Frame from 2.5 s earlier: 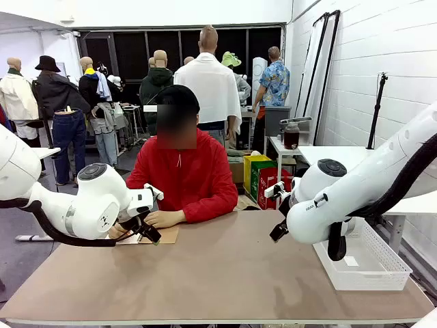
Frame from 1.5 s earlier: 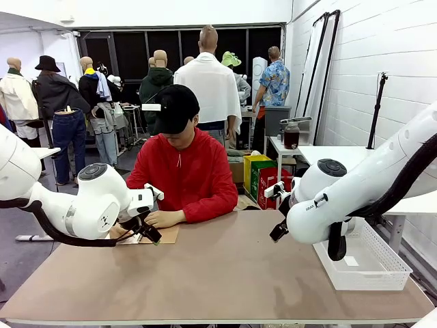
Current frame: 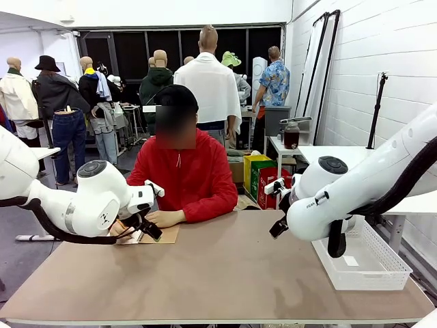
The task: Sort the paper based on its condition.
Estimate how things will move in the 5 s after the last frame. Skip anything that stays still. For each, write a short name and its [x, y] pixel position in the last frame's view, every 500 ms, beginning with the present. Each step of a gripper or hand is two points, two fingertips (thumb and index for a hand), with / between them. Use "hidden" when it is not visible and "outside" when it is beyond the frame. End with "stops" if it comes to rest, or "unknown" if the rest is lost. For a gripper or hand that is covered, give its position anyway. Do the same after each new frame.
orange pencil: [121, 223] [115, 215] [113, 210] [121, 219] [123, 220] [123, 219] [123, 219] [121, 219] stops
hand on the left: [132, 232]/[130, 236] [127, 225]/[127, 230] [124, 222]/[126, 228] [131, 230]/[131, 237] [132, 231]/[132, 237] [131, 231]/[132, 237] [131, 230]/[131, 236] [129, 230]/[129, 236] [128, 230]/[128, 237] stops
hand on the right: [145, 218]/[141, 225] [145, 218]/[141, 226] [144, 218]/[140, 228] [143, 218]/[137, 233] [141, 217]/[135, 236] stops
robot's left gripper: [158, 240]/[141, 230] [152, 220]/[133, 210] [149, 200]/[129, 191] stops
robot's right gripper: [292, 225]/[274, 237] [289, 205]/[271, 217] [290, 186]/[272, 199] [286, 178]/[268, 191] stops

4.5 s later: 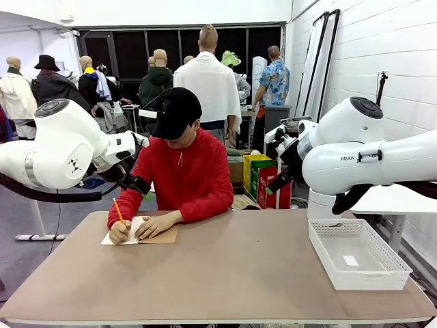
orange pencil: [121, 219] [118, 219] [116, 219] [115, 219] [111, 219] [108, 219] [106, 219] [104, 220] [103, 220] [100, 221] [106, 220]
hand on the left: [128, 230]/[127, 237] [125, 230]/[124, 237] [123, 230]/[122, 237] [122, 230]/[121, 237] [117, 230]/[117, 237] [114, 230]/[114, 238] [113, 230]/[112, 238] [110, 230]/[110, 238] [109, 230]/[108, 238] [106, 231]/[104, 238] [108, 227]/[106, 234]
hand on the right: [143, 218]/[135, 236] [143, 218]/[135, 236] [143, 218]/[135, 236] [143, 218]/[135, 236] [143, 219]/[137, 231] [143, 219]/[137, 230] [143, 219]/[137, 230] [143, 219]/[137, 230] [143, 219]/[137, 230] [143, 219]/[137, 230] [146, 213]/[140, 225]

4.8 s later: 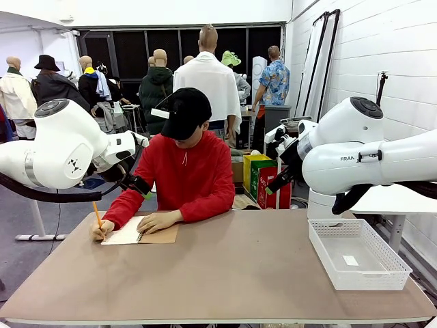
white sheet of notebook paper: [125, 230] [125, 230] [125, 230] [125, 230] [125, 230] [125, 229] [126, 227] [132, 220] [138, 213] [146, 205] [157, 197]
orange pencil: [100, 221] [116, 219] [144, 221] [171, 224] [199, 227] stops
hand on the left: [104, 231]/[104, 238] [114, 221]/[109, 228] [121, 224]/[117, 231] [128, 227]/[125, 234] [135, 230]/[134, 237] [136, 231]/[134, 238] [140, 230]/[136, 237] [151, 221]/[147, 228] [161, 212]/[158, 218] [172, 201]/[168, 208] [174, 188]/[170, 194]
hand on the right: [143, 219]/[137, 230] [149, 204]/[144, 216] [165, 209]/[163, 218] [181, 215]/[182, 221] [197, 220]/[201, 223] [169, 223]/[169, 232] [147, 225]/[143, 238] [147, 225]/[143, 238] [148, 225]/[143, 238] [148, 225]/[143, 238] [150, 222]/[144, 233]

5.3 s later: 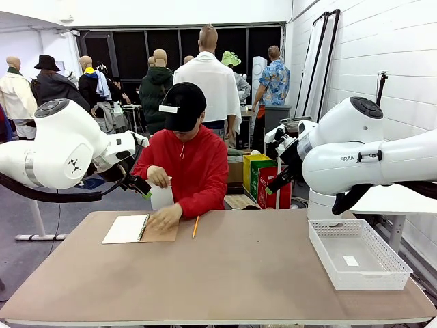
white sheet of notebook paper: [162, 193] [159, 193] [170, 192] [168, 192] [165, 188] [175, 183] [204, 184] [220, 185] [222, 188] [225, 190] [224, 192]
hand on the left: [169, 182]/[165, 187] [154, 180]/[149, 187] [147, 197]/[147, 204] [150, 199]/[153, 205] [157, 194]/[163, 199] [160, 191]/[166, 196] [164, 192]/[170, 201] [163, 192]/[169, 200] [162, 193]/[167, 201] [165, 196]/[169, 203] [166, 196]/[169, 203]
hand on the right: [152, 217]/[146, 225] [171, 197]/[166, 204] [181, 198]/[174, 205] [181, 199]/[172, 206] [179, 196]/[171, 203] [193, 188]/[183, 194] [215, 180]/[207, 189] [220, 182]/[216, 192] [222, 184]/[218, 195] [224, 187]/[220, 197] [224, 188]/[221, 199]
robot's right gripper: [285, 178]/[268, 191] [285, 178]/[268, 191] [285, 178]/[268, 191] [285, 178]/[268, 191] [285, 178]/[268, 191] [285, 178]/[268, 191] [285, 178]/[268, 191] [285, 178]/[268, 191] [290, 180]/[270, 189] [292, 188]/[270, 181] [289, 193]/[268, 182]

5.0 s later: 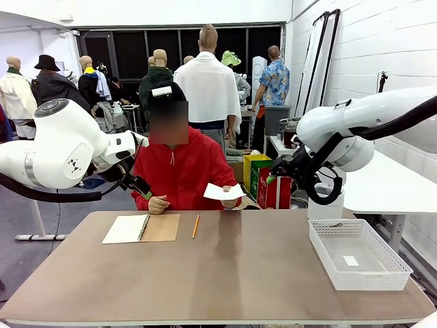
white sheet of notebook paper: [224, 192] [225, 191] [226, 191] [227, 191] [228, 191] [229, 191] [227, 192] [228, 194] [250, 184] [270, 195] [290, 206]
orange pencil: [196, 227] [196, 227] [196, 227] [196, 227] [196, 227] [196, 227] [196, 227] [196, 227] [196, 227] [166, 223] [136, 219]
hand on the left: [166, 196]/[169, 203] [168, 197]/[170, 204] [169, 198]/[171, 205] [170, 199]/[171, 205] [171, 199]/[171, 205] [171, 200]/[171, 205] [171, 200]/[171, 205] [171, 200]/[171, 205] [171, 200]/[171, 205] [155, 210]/[155, 216] [139, 221]/[139, 227]
hand on the right: [224, 188]/[221, 199] [225, 188]/[221, 198] [225, 188]/[221, 198] [226, 187]/[221, 197] [227, 187]/[221, 197] [227, 188]/[222, 197] [227, 189]/[222, 198] [227, 183]/[223, 200] [191, 219]/[203, 224] [173, 218]/[177, 227] [154, 217]/[151, 229]
robot's right gripper: [289, 193]/[268, 182] [285, 196]/[264, 182] [265, 197]/[254, 175] [256, 204]/[248, 180] [247, 202]/[240, 178] [242, 197]/[239, 185] [240, 192]/[240, 191] [242, 188]/[241, 187] [261, 174]/[261, 174] [301, 195]/[300, 195] [309, 201]/[309, 201]

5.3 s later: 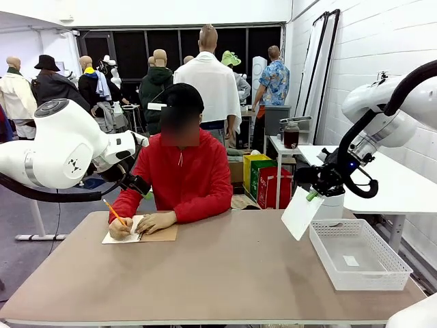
white sheet of notebook paper: [302, 213] [325, 220] [338, 236] [342, 246] [345, 252] [347, 255] [348, 258] stops
hand on the left: [129, 227]/[129, 233] [133, 229]/[133, 235] [132, 229]/[132, 235] [131, 229]/[131, 235] [130, 228]/[130, 234] [129, 228]/[128, 235] [127, 229]/[126, 235] [127, 229]/[126, 235] [126, 229]/[124, 235] [124, 229]/[122, 235] [122, 230]/[119, 235]
robot's right gripper: [308, 201]/[308, 201] [331, 209]/[331, 209] [344, 226]/[344, 226] [348, 240]/[348, 240] [358, 250]/[356, 249] [366, 254]/[348, 247] [377, 246]/[347, 237] [378, 237]/[347, 230] [378, 238]/[348, 230] [371, 231]/[341, 224] [333, 202]/[308, 202]

